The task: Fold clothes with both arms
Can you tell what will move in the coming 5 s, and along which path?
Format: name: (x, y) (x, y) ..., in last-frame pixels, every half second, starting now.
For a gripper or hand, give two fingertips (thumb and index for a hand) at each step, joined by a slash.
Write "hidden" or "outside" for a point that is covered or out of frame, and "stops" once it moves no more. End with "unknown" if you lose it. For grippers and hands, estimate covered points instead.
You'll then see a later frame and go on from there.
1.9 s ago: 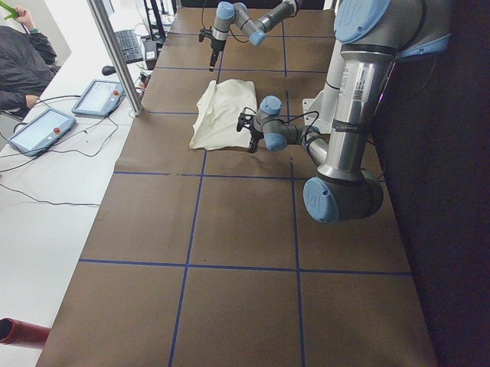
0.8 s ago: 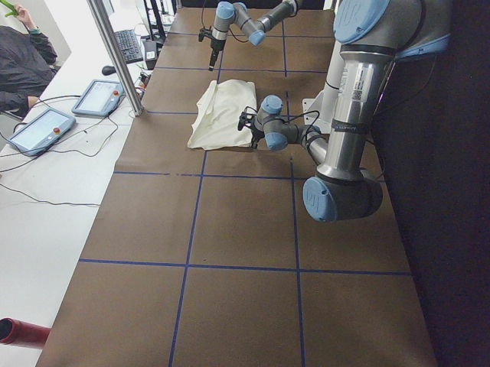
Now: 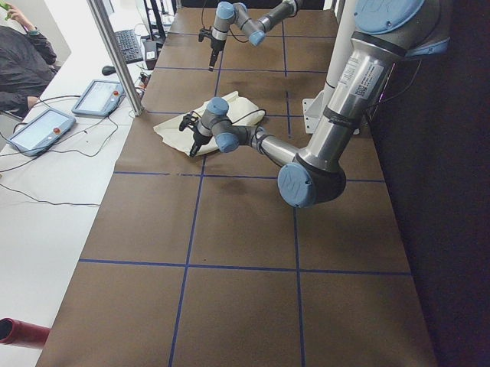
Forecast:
cream shirt: (209, 125) (203, 127) (197, 129) stops
human hand (raised) on the left: (8, 14)/(6, 8) (9, 15)/(6, 9) (9, 16)/(5, 10) (9, 18)/(5, 12) (10, 19)/(5, 13) (10, 21)/(5, 15) (11, 21)/(6, 15) (13, 19)/(8, 12) (14, 19)/(9, 12) (20, 17)/(17, 10) (17, 17)/(13, 10)
robot's left gripper: (191, 156)/(191, 156) (160, 150)/(160, 150) (151, 149)/(155, 145) (155, 153)/(165, 140) (156, 154)/(166, 141) (157, 157)/(167, 143) (158, 159)/(167, 145) (158, 159)/(167, 145) (158, 159)/(168, 145) (158, 158)/(168, 145) (165, 152)/(173, 138)
robot's right gripper: (210, 71)/(213, 63) (210, 70)/(213, 62) (212, 74)/(214, 66) (215, 89)/(217, 81) (226, 101)/(224, 91) (238, 109)/(233, 100) (238, 107)/(235, 103) (236, 104)/(236, 104) (237, 99)/(237, 99) (237, 101)/(233, 91) (238, 101)/(237, 94)

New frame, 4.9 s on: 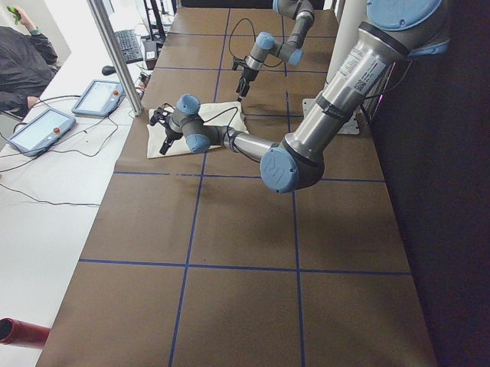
robot's left gripper: (162, 154)/(171, 140) (193, 146)/(197, 130) (226, 138)/(223, 120) (238, 140)/(233, 126) (245, 142)/(240, 129) (245, 140)/(241, 131) (244, 135)/(244, 135) stops
robot's right gripper: (238, 101)/(236, 93) (233, 97)/(238, 93) (220, 86)/(228, 85) (218, 85)/(227, 83) (218, 85)/(227, 83) (218, 85)/(227, 83) (223, 90)/(231, 88) (231, 99)/(239, 96) (231, 106)/(239, 103) stops

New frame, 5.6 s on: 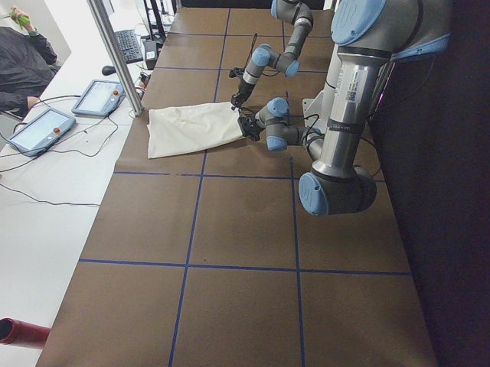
cream shirt: (194, 128) (194, 128) (194, 128) (200, 125) (217, 119) (237, 112) (236, 114) stops
robot's left gripper: (244, 134)/(244, 134) (244, 134)/(244, 134) (244, 133)/(244, 133) (247, 122)/(247, 122) (258, 102)/(258, 102) (271, 90)/(271, 90) (255, 97)/(255, 96) (233, 106)/(233, 105) (226, 118)/(225, 118) (225, 123)/(224, 119) (219, 123)/(220, 108)
robot's right gripper: (232, 110)/(237, 108) (232, 110)/(236, 108) (233, 109)/(233, 109) (234, 101)/(235, 101) (264, 75)/(264, 75) (272, 69)/(273, 69) (252, 78)/(253, 78) (234, 87)/(234, 87) (228, 96)/(228, 96) (227, 97)/(228, 97) (227, 95)/(233, 89)

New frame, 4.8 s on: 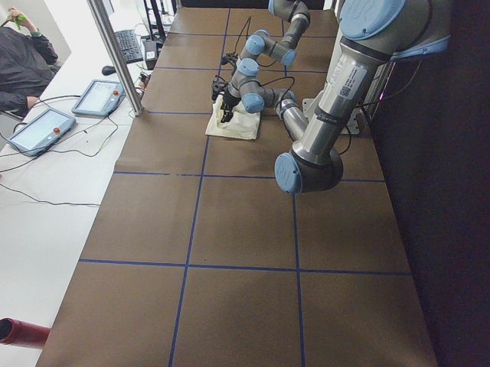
robot's left gripper: (222, 122)/(222, 111) (218, 123)/(220, 108) (218, 123)/(220, 108) (218, 124)/(220, 108) (221, 126)/(224, 110) (238, 125)/(239, 109) (246, 128)/(244, 111) (247, 135)/(245, 118) (248, 135)/(246, 118) (232, 131)/(232, 114) (211, 134)/(214, 118)
robot's right gripper: (225, 96)/(230, 93) (234, 99)/(239, 91) (230, 103)/(235, 94) (214, 98)/(219, 88) (200, 82)/(206, 72) (202, 78)/(207, 68) stops

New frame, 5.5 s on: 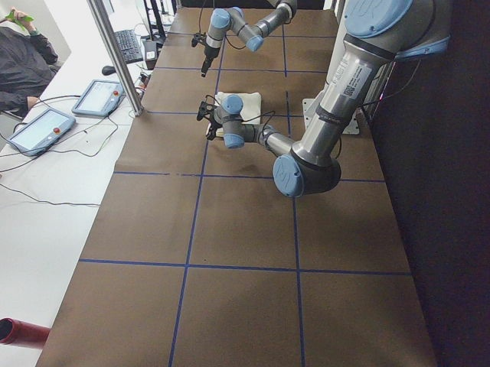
robot's left gripper: (208, 136)/(212, 121) (211, 129)/(212, 126) (211, 129)/(211, 129) (205, 136)/(205, 135) (199, 139)/(200, 135) (184, 151)/(192, 135) (162, 172)/(176, 158) (152, 213)/(169, 194) (179, 254)/(190, 228) (196, 271)/(203, 243) (195, 270)/(203, 242)
robot's right gripper: (203, 77)/(208, 68) (203, 77)/(208, 68) (203, 77)/(208, 68) (203, 77)/(208, 68) (204, 77)/(208, 68) (204, 62)/(205, 53) (208, 33)/(206, 25) (226, 12)/(223, 5) (240, 6)/outside (243, 4)/outside (243, 4)/outside

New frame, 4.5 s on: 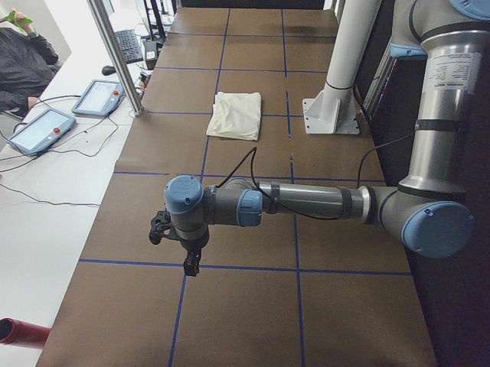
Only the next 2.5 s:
robot's left gripper: (196, 271)/(203, 243) (195, 270)/(203, 242) (196, 270)/(203, 242) (196, 270)/(204, 243) (202, 275)/(209, 247) (207, 279)/(214, 251)

